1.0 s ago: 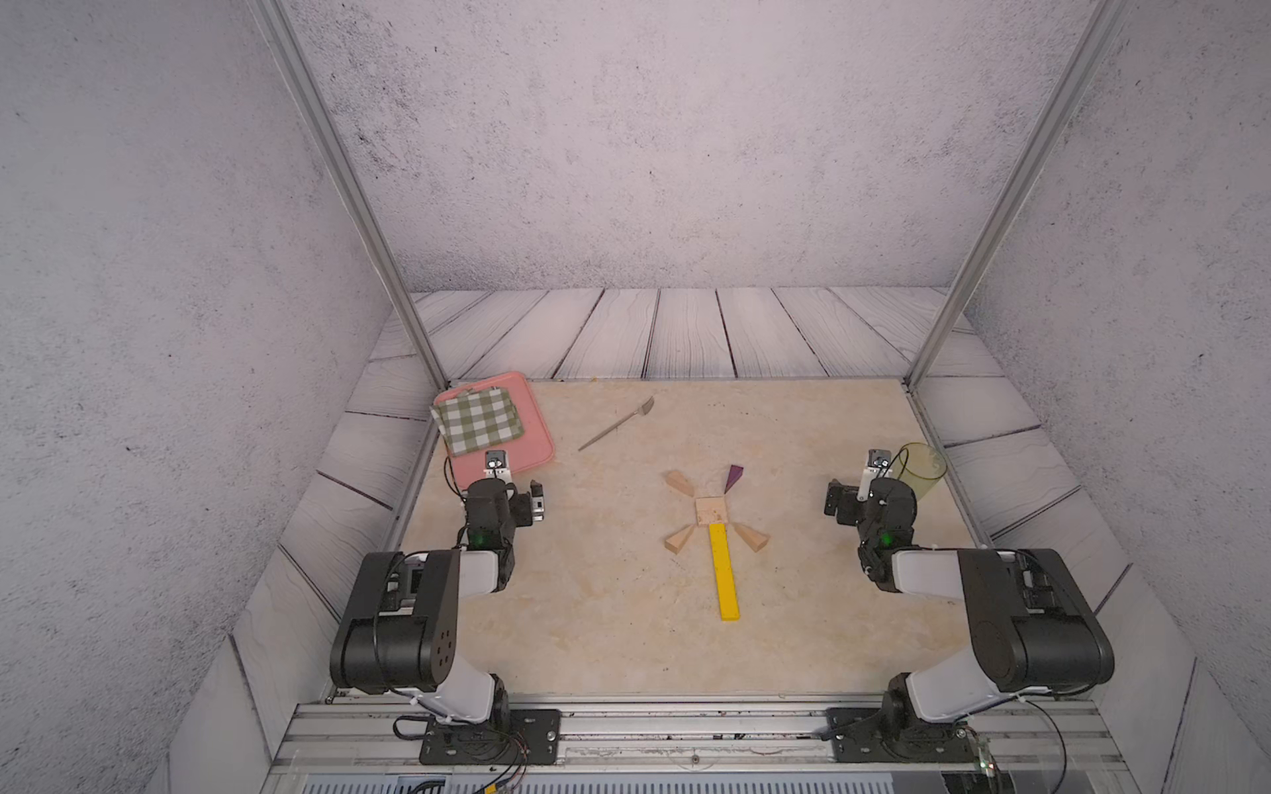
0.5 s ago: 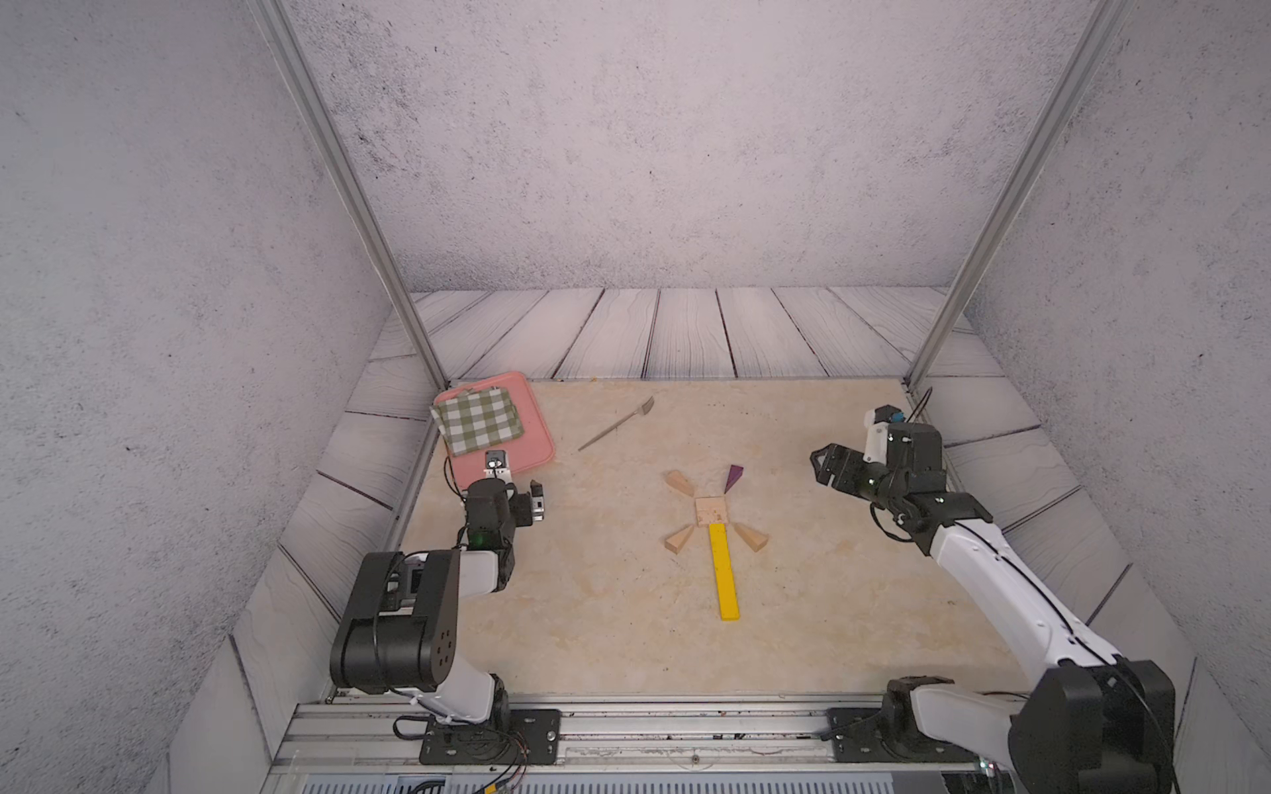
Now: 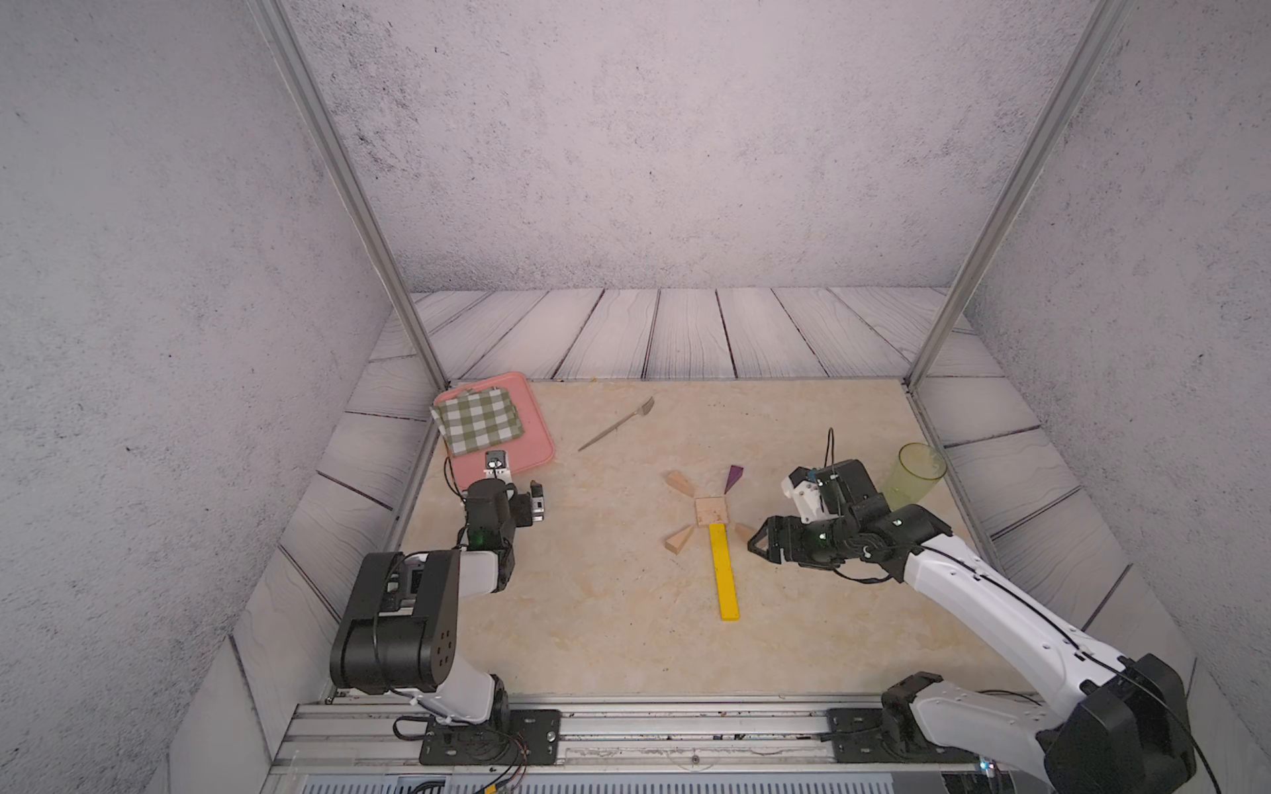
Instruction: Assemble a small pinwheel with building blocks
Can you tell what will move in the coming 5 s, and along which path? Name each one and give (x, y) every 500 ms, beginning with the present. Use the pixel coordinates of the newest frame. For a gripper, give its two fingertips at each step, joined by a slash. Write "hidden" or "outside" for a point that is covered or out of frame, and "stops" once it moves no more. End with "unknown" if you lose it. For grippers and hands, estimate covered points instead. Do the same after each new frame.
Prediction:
robot's right gripper: (750, 545)/(785, 551) (739, 556)/(767, 552) (709, 539)/(738, 533) (711, 548)/(735, 545) (708, 551)/(727, 549) (707, 548)/(725, 547) (707, 555)/(736, 552) (713, 585)/(739, 582) stops

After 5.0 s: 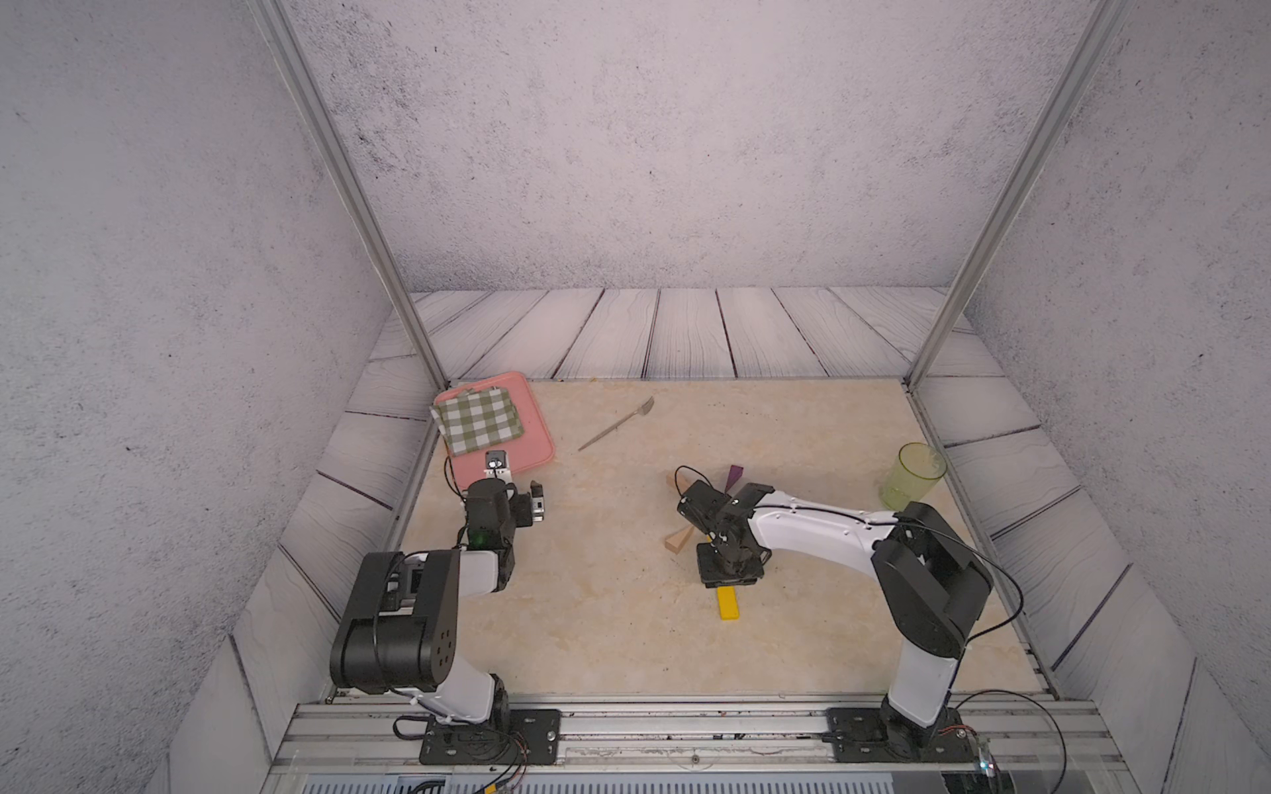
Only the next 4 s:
robot's right gripper: (711, 583)/(733, 582) (713, 584)/(736, 582) (713, 586)/(732, 584) (714, 587)/(733, 586) (714, 588)/(733, 587) (714, 586)/(731, 585) (710, 584)/(738, 583) (803, 469)/(855, 479) (835, 501)/(885, 506)

